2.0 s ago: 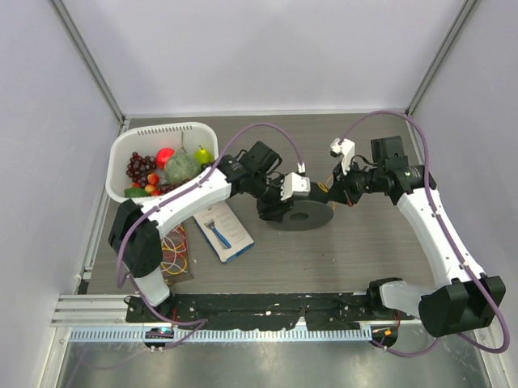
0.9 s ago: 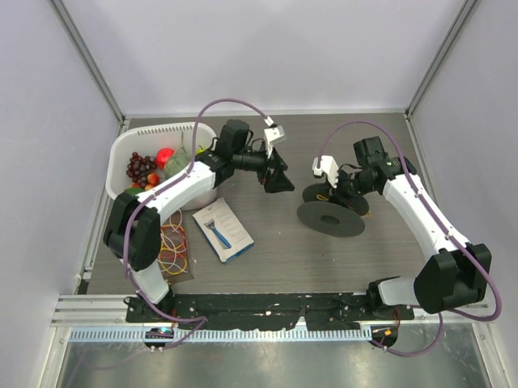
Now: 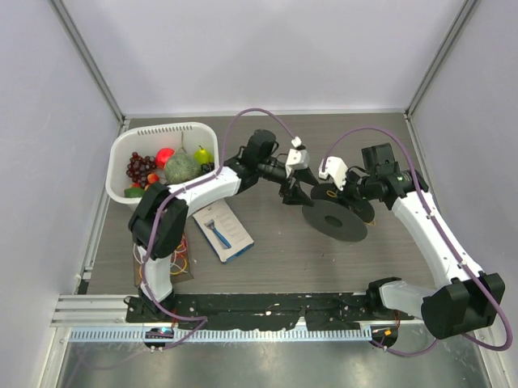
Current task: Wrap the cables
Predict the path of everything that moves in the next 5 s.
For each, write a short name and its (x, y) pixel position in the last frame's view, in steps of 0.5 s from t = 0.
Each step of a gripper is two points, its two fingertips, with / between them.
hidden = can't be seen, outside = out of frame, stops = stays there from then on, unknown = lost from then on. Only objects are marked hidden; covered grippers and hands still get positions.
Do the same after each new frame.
dark grey spool: (338, 212) (328, 212) (316, 217) (303, 223) (298, 226) (296, 227) (290, 227) (285, 227) (282, 228) stops
thin yellow cable: (355, 209) (356, 205) (360, 207) (364, 209) (365, 210) (364, 209) (364, 208) (363, 206) stops
robot's left gripper: (318, 187)/(314, 205) (307, 210)/(306, 211) (287, 224)/(287, 224) (275, 202)/(275, 222) (281, 182)/(281, 202) (293, 194)/(291, 212) (264, 184)/(267, 202) (278, 200)/(283, 214) (281, 205)/(283, 216) (282, 207)/(284, 218) (284, 209)/(286, 219)
robot's right gripper: (340, 200)/(340, 200) (339, 201)/(339, 201) (314, 215)/(314, 215) (311, 220)/(311, 220) (310, 216)/(310, 216) (308, 214)/(308, 214) (308, 218)/(308, 218) (305, 215)/(305, 215) (298, 217)/(298, 217) (293, 216)/(293, 216) (292, 216)/(292, 216)

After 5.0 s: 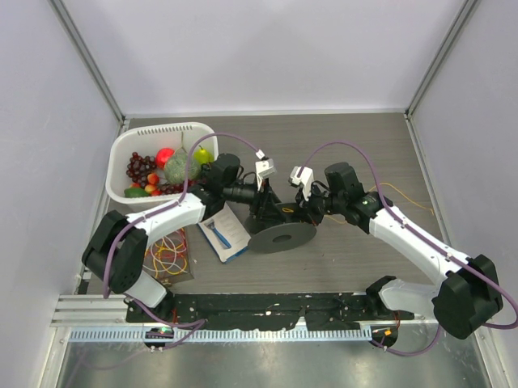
robot's right gripper: (292, 216)/(292, 216) (292, 215)/(292, 215) (291, 214)/(291, 214) (290, 214)/(290, 214) (290, 216)/(291, 215) (295, 222)/(303, 203) (297, 222)/(306, 199) (294, 220)/(302, 198) (296, 214)/(296, 214) stops

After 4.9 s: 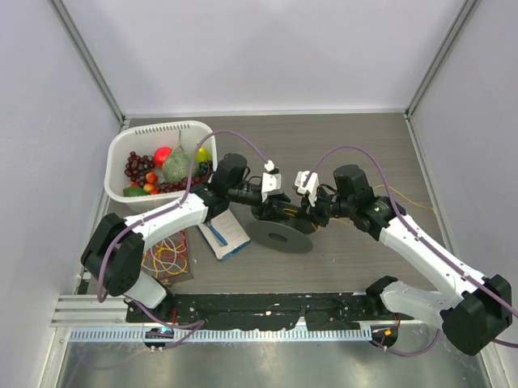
dark grey spool: (282, 227) (281, 227) (280, 226) (282, 225) (283, 223) (284, 222) (283, 221) (280, 212) (280, 198) (276, 185) (274, 174)
thin yellow cable: (358, 208) (357, 208) (357, 208) (358, 207) (358, 207) (359, 207) (357, 207) (351, 204) (345, 197) (337, 198) (331, 200)
robot's left gripper: (290, 204)/(290, 218) (292, 204)/(291, 214) (290, 193)/(291, 216) (286, 190)/(284, 222) (290, 198)/(288, 217) (290, 206)/(290, 208) (288, 205)/(288, 206) (279, 189)/(279, 189) (279, 177)/(279, 178) (272, 164)/(272, 164) (267, 154)/(267, 155)
robot's right gripper: (297, 214)/(297, 214) (297, 213)/(297, 213) (296, 213)/(296, 212) (297, 214)/(297, 213) (299, 210)/(299, 209) (299, 209)/(299, 209) (296, 214)/(302, 195) (319, 206)/(331, 185) (324, 217)/(334, 196) (328, 202)/(328, 202) (330, 201)/(330, 201)

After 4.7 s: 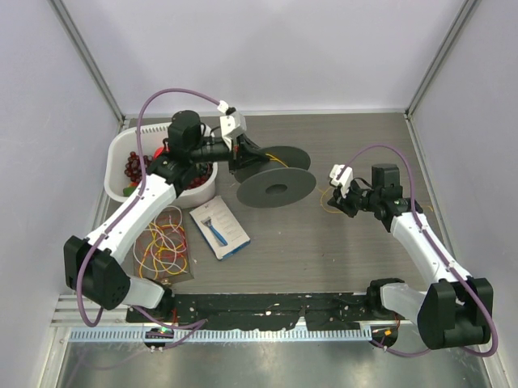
dark grey spool: (274, 176) (274, 172) (279, 144) (278, 119) (281, 105) (284, 91) (282, 82) (277, 72) (270, 95) (273, 148) (271, 158)
thin yellow cable: (332, 200) (331, 200) (318, 204) (303, 182) (304, 174) (303, 166) (306, 162) (307, 158) (306, 182) (309, 152) (335, 126)
robot's left gripper: (269, 155)/(269, 156) (267, 153)/(267, 154) (268, 123)/(268, 123) (265, 96)/(265, 97) (268, 80)/(268, 81) (268, 66)/(269, 67) (268, 62)/(269, 62) (259, 48)/(260, 49) (245, 68)/(246, 68) (275, 125)/(276, 126) (270, 149)/(271, 149)
robot's right gripper: (330, 202)/(330, 202) (330, 201)/(330, 201) (325, 199)/(340, 181) (346, 206)/(361, 188) (344, 222)/(348, 200) (336, 218)/(339, 198) (323, 204)/(324, 186) (323, 202)/(323, 202) (321, 202)/(321, 202) (310, 143)/(310, 143) (342, 120)/(342, 120)

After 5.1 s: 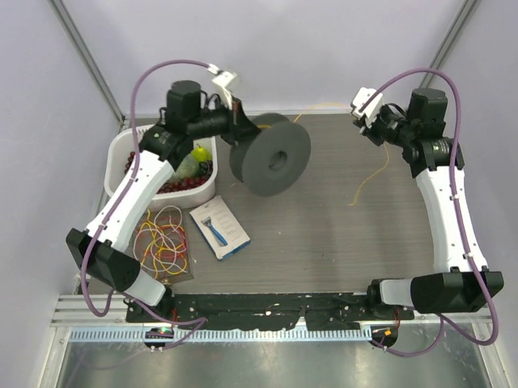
dark grey spool: (270, 154) (267, 102) (274, 94) (278, 57) (275, 43) (279, 38) (286, 41) (293, 45) (299, 47) stops
thin yellow cable: (344, 121) (343, 159) (314, 178) (297, 167) (288, 126) (299, 139) (306, 146) (314, 150) (313, 154) (321, 154) (319, 153)
robot's left gripper: (261, 130)/(262, 131) (241, 75)/(242, 74) (248, 82)/(249, 81) (252, 39)/(253, 39) (245, 16)/(246, 16) (244, 1)/(245, 1) (252, 5)/(252, 5) (263, 11)/(263, 11) (267, 12)/(267, 12) stops
robot's right gripper: (355, 121)/(355, 121) (336, 161)/(336, 161) (289, 175)/(289, 175) (290, 168)/(292, 165) (300, 163)/(312, 148) (306, 196)/(314, 177) (301, 202)/(305, 182) (300, 201)/(301, 181) (303, 213)/(301, 196) (305, 220)/(301, 201) (309, 221)/(305, 202)

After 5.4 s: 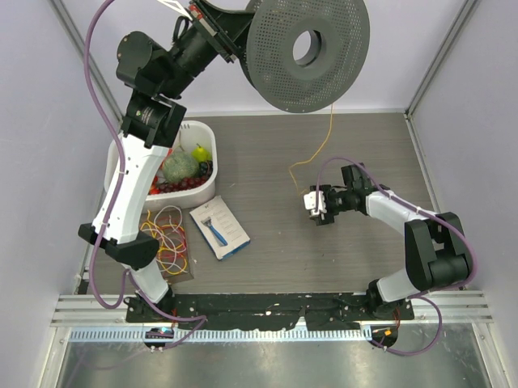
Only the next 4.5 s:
dark grey spool: (304, 48) (306, 48) (306, 48) (306, 48) (306, 47) (307, 48) (308, 48) (308, 48) (291, 48) (280, 100)
thin yellow cable: (316, 151) (323, 155) (325, 152) (325, 155) (324, 154) (323, 156) (321, 159) (322, 159) (306, 157) (303, 164)
robot's left gripper: (271, 11)/(272, 11) (273, 12)/(274, 12) (273, 12)/(274, 12) (273, 11)/(273, 11) (272, 10)/(273, 10) (274, 12)/(274, 12) (275, 12)/(275, 12) (275, 12)/(275, 12) (265, 17)/(266, 17) (264, 76)/(265, 76)
robot's right gripper: (310, 217)/(307, 198) (307, 210)/(307, 192) (313, 211)/(313, 197) (317, 213)/(317, 198) (322, 215)/(323, 200) (322, 221)/(323, 199) (316, 211)/(318, 191) (310, 209)/(310, 197) (318, 220)/(318, 220) (322, 210)/(322, 210)

